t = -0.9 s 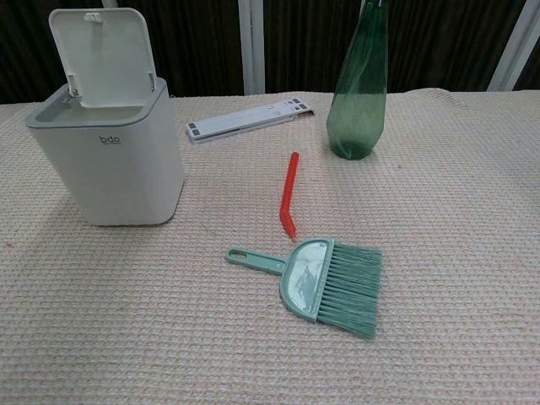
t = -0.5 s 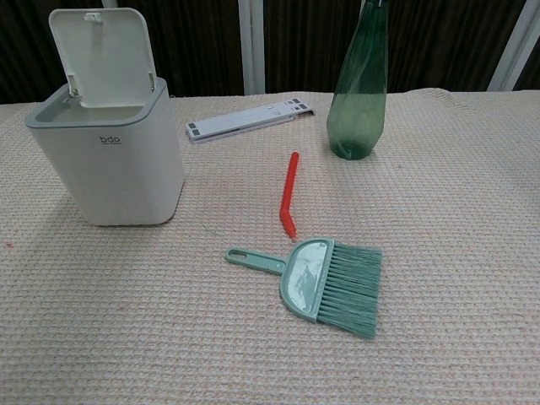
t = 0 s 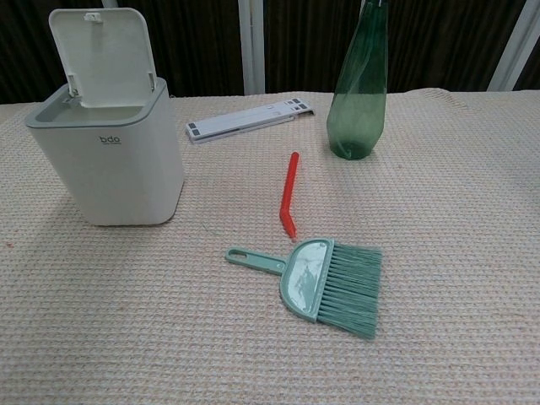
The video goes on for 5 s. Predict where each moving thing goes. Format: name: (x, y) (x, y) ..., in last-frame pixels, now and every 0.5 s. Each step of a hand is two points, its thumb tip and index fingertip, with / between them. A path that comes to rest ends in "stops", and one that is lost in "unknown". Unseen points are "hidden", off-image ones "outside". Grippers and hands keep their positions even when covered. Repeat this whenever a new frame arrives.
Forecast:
white trash bin lid: (105, 57) (105, 57) (105, 57) (105, 57) (105, 57) (103, 57) (95, 66) (92, 88) (100, 103) stops
black robot hand: outside outside outside (19, 7)/(34, 0) (50, 17)/(70, 13) (64, 22)/(90, 22) (45, 37)/(83, 41) (26, 82)/(74, 85) (28, 114)/(74, 115) (29, 107)/(75, 92) (22, 77)/(73, 3)

